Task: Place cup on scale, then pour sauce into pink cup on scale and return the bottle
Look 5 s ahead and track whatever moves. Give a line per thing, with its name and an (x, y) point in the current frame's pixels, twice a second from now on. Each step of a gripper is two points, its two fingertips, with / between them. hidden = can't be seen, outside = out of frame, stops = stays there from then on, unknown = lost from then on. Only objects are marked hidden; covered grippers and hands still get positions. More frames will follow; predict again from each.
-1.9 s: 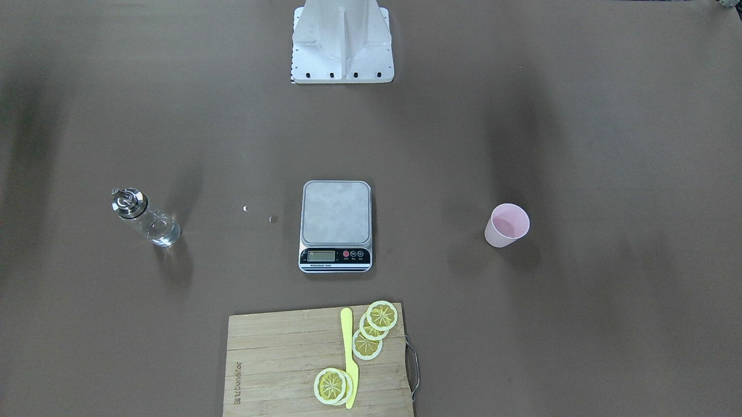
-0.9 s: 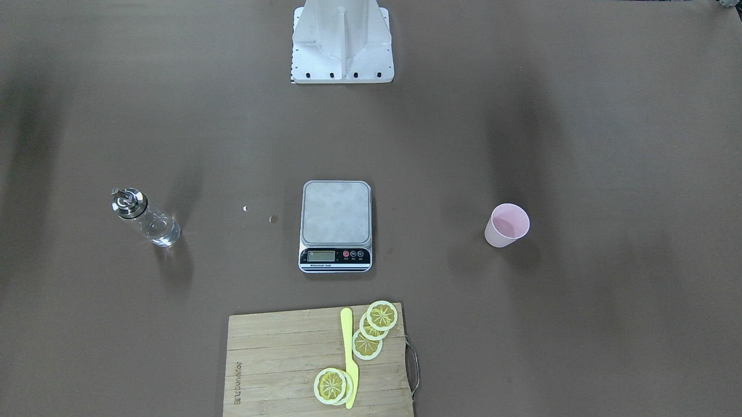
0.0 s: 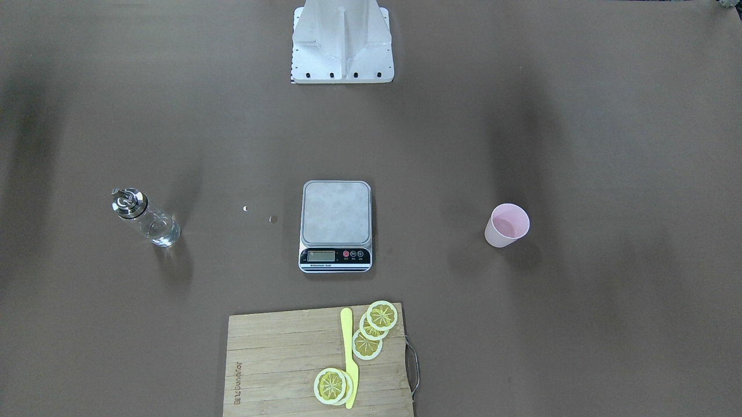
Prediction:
robot's left gripper: outside outside outside outside outside (669, 174)/(627, 182) (589, 184)/(548, 195) (568, 201)/(529, 212) (551, 207)/(513, 217) (544, 209)/(510, 218) (535, 216)/(513, 222)

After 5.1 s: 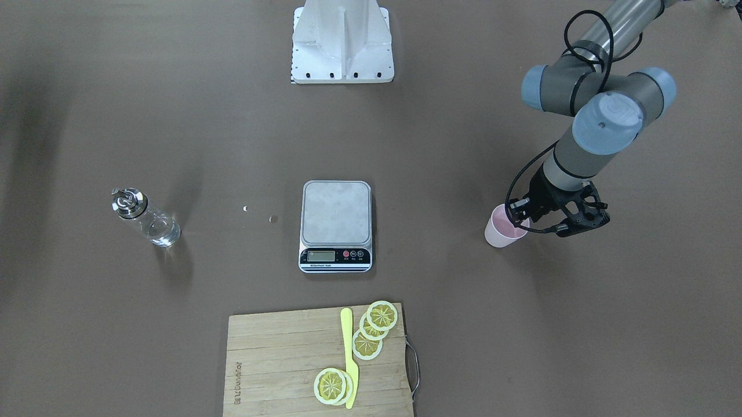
pink plastic cup: (507, 225) (505, 224) (500, 217) (492, 206) (394, 208) (351, 194) (339, 197) stops
robot's left gripper: (533, 218)/(514, 223) (520, 225)/(516, 226) (526, 209)/(525, 209) (490, 199)/(489, 199) (409, 200)/(408, 201) (367, 191)/(366, 192) (356, 191)/(355, 191) (355, 197)/(354, 198) (362, 195)/(346, 201) (379, 179)/(338, 192) (421, 157)/(378, 169)

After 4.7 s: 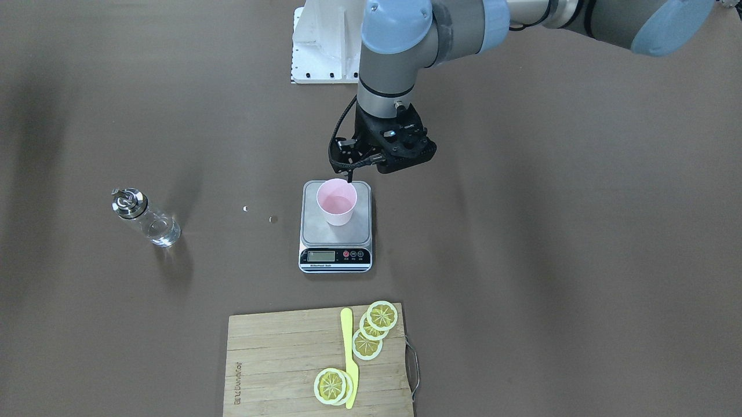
robot's left gripper: (393, 166)/(351, 179) (444, 157)/(401, 168) (467, 161)/(424, 173) (478, 161)/(434, 172) (480, 162)/(437, 173) (481, 163)/(438, 174) (481, 163)/(438, 175) (481, 164)/(439, 176) stops
robot's right gripper: outside outside (62, 125)/(7, 138) (127, 125)/(78, 139) (149, 136)/(101, 147) (155, 158)/(108, 167) (158, 173)/(111, 181) (161, 184)/(114, 189) (174, 194)/(127, 198) (169, 200)/(122, 203) (174, 210)/(128, 212)

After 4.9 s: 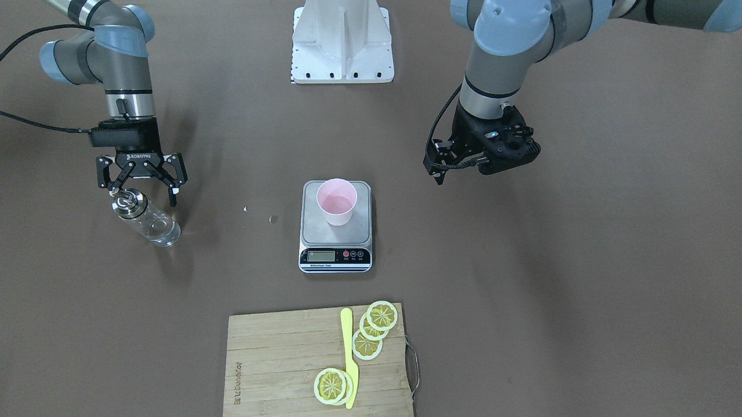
clear glass bottle with metal spout: (148, 219) (148, 219) (148, 219) (148, 219) (148, 219) (148, 219) (148, 219) (147, 217) (144, 215) (158, 214) (173, 213)
robot's left gripper: (483, 168)/(440, 181) (483, 169)/(440, 182) (482, 169)/(440, 182) (482, 170)/(440, 182) (483, 170)/(441, 182) (483, 170)/(441, 183) (483, 170)/(441, 183) (483, 170)/(441, 183) (485, 170)/(442, 183) (496, 175)/(453, 188) (537, 184)/(493, 198)
robot's right gripper: (173, 207)/(126, 210) (177, 212)/(130, 215) (176, 215)/(129, 217) (172, 222)/(125, 224) (177, 227)/(130, 229) (177, 230)/(134, 232) (174, 232)/(134, 234) (173, 234)/(139, 235) (167, 227)/(131, 231) (153, 236)/(113, 239) (170, 241)/(130, 242)

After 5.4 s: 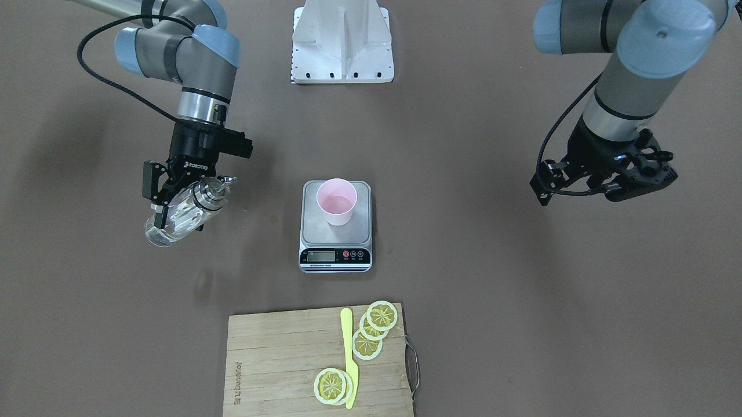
clear glass bottle with metal spout: (187, 212) (212, 208) (237, 204) (250, 205) (250, 208) (247, 210) (246, 210) stops
robot's left gripper: (589, 189)/(543, 201) (649, 190)/(601, 201) (671, 196)/(622, 206) (676, 199)/(627, 210) (677, 203)/(629, 214) (678, 208)/(630, 219) (679, 209)/(631, 220) stops
robot's right gripper: (195, 230)/(161, 228) (213, 217)/(186, 212) (230, 215)/(211, 208) (247, 221)/(232, 213) (244, 226)/(232, 214) (240, 230)/(231, 215) (237, 230)/(228, 215) (234, 230)/(226, 214) (235, 229)/(228, 211) (236, 229)/(228, 210) (238, 231)/(223, 213)

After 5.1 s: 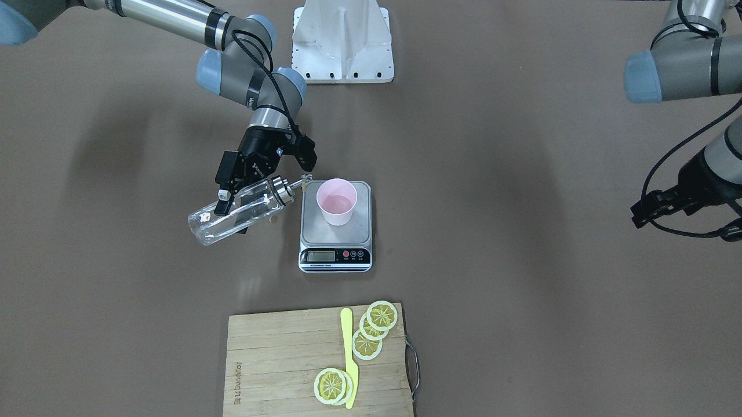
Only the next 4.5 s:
clear glass bottle with metal spout: (241, 211) (225, 209) (205, 209) (158, 220) (114, 233) (83, 250) (68, 257) stops
robot's left gripper: (684, 211)/(637, 223) (686, 210)/(638, 221) (690, 207)/(642, 217) (690, 204)/(640, 214) (689, 200)/(639, 210) stops
robot's right gripper: (239, 232)/(221, 215) (246, 227)/(218, 216) (218, 230)/(181, 223) (173, 246)/(133, 244) (137, 251)/(98, 251) (106, 270)/(69, 271) (92, 274)/(56, 274) stops

